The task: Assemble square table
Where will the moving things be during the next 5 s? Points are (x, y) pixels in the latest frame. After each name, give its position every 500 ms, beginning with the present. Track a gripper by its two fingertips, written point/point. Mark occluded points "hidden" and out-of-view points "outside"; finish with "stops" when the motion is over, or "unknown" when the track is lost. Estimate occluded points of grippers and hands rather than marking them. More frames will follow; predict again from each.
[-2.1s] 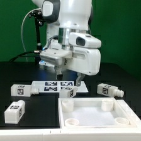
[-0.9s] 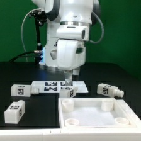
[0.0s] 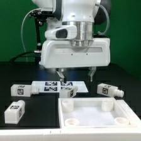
white table leg with tags: (69, 93) (69, 93) (69, 93) (69, 93) (69, 93) (69, 93) (69, 93) (69, 93) (69, 93) (69, 91) (74, 83)
gripper: (66, 83)/(87, 81) (61, 84)/(84, 84) (52, 85)/(73, 84) (54, 84)/(75, 83) (54, 86)/(75, 86) (55, 86)/(74, 87) (56, 86)/(73, 89) (57, 87)/(74, 89) (58, 91)/(75, 93) (61, 91)/(72, 93) (70, 80)/(78, 81)

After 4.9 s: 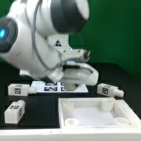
white table leg with tags: (73, 84) (77, 80) (84, 77) (96, 77) (106, 79) (111, 82) (115, 87) (118, 94) (121, 100) (124, 102) (123, 106)
gripper: (68, 85)/(76, 86) (72, 81)/(81, 82) (83, 74)/(94, 73) (86, 73)/(98, 72) (101, 73)/(114, 72) (108, 77)/(120, 76) (108, 78)/(120, 77) (112, 89)/(124, 88) (116, 95)/(128, 93) (118, 97)/(130, 96) (116, 102)/(128, 101)

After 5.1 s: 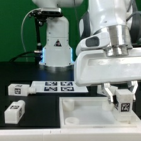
gripper: (116, 103)/(128, 101) (115, 103)/(131, 102) (107, 98)/(135, 95) (112, 101)/(140, 96) (119, 99)/(132, 98) (117, 99)/(130, 101) (118, 98)/(129, 102) (120, 97)/(124, 101) (114, 95)/(140, 101) (108, 100)/(139, 99) (115, 100)/(130, 100)

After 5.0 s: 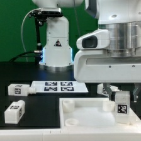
gripper: (115, 100)/(130, 100) (116, 100)/(129, 102) (120, 99)/(126, 104) (115, 96)/(136, 103) (112, 99)/outside (114, 103)/(138, 103) (116, 102)/(129, 104) (117, 101)/(124, 106) (114, 100)/(132, 106) (108, 102)/(137, 105) (112, 106)/(140, 102)

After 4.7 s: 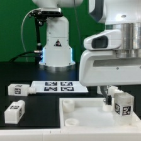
gripper: (111, 104)/outside (118, 105)/(135, 103) (117, 104)/(131, 105) (116, 103)/(127, 106) (119, 102)/(124, 106) (123, 101)/(123, 106) (126, 80)/(129, 88) (125, 82)/(128, 91) (127, 80)/(134, 88) (128, 76)/outside (124, 71)/(128, 79)

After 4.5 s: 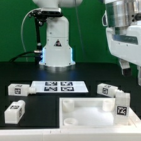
gripper: (128, 76)/outside (124, 71)/(128, 79) (124, 72)/(128, 80) (117, 77)/(116, 82) (116, 79)/(113, 85) (116, 81)/(113, 88) (116, 86)/(113, 94) (115, 88)/(113, 93) (115, 88)/(118, 91) (113, 88)/(119, 90) (106, 89)/(114, 90)

